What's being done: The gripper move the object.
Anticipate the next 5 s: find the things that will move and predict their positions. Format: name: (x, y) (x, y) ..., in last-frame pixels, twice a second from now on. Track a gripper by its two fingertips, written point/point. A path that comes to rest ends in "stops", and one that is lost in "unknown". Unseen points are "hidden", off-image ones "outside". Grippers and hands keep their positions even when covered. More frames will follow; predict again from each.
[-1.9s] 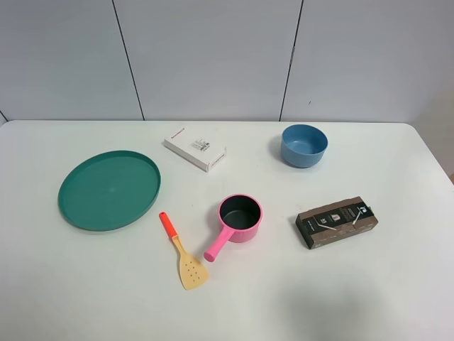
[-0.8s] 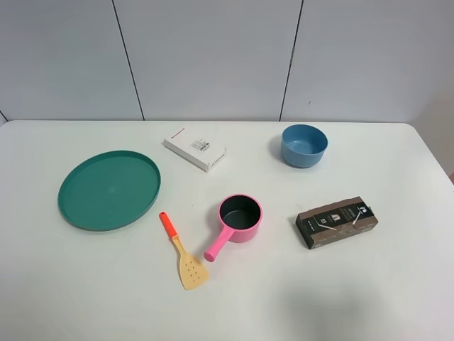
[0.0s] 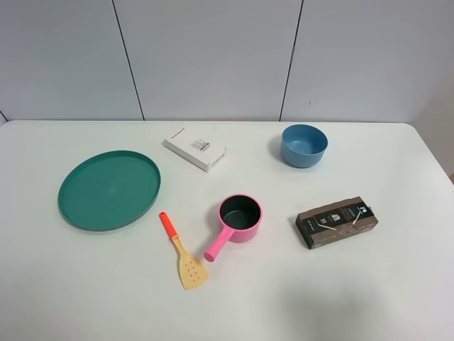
black robot gripper: outside outside outside (41, 71)/(40, 66) (77, 95)/(77, 91) (105, 124)/(105, 120) (112, 138)/(113, 133) (155, 169)/(157, 164) (198, 190)/(192, 176) (215, 200)/(210, 183) (225, 208)/(227, 191)

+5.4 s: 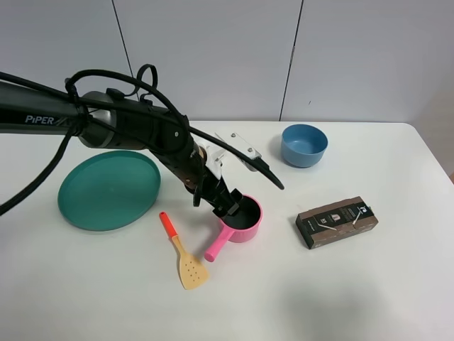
pink toy saucepan: (236, 222) (236, 222) (236, 222) (232, 219) (210, 208) (166, 189) (121, 169) (113, 174) (112, 184) (109, 184) (106, 182)
black robot gripper: (233, 214)/(240, 198) (238, 211)/(245, 198) (241, 213)/(243, 200) (239, 216)/(238, 206) (221, 207)/(219, 200) (176, 185)/(176, 179) (131, 163)/(132, 157) (122, 169)/(123, 163) (120, 180)/(120, 174) (108, 166)/(107, 157) (94, 147)/(92, 134)

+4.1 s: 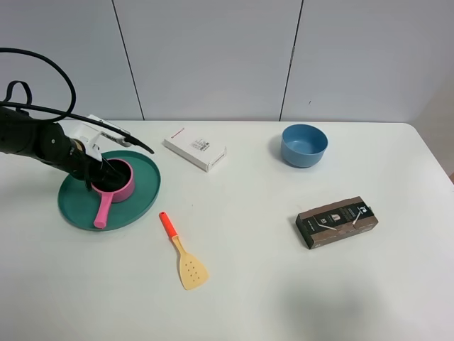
pink toy saucepan: (112, 185) (109, 184) (106, 182) (102, 181) stops
black robot gripper: (120, 182)/(120, 176) (106, 163)/(104, 154) (92, 144)/(89, 131) (78, 124)/(74, 108) outside outside outside outside outside outside outside

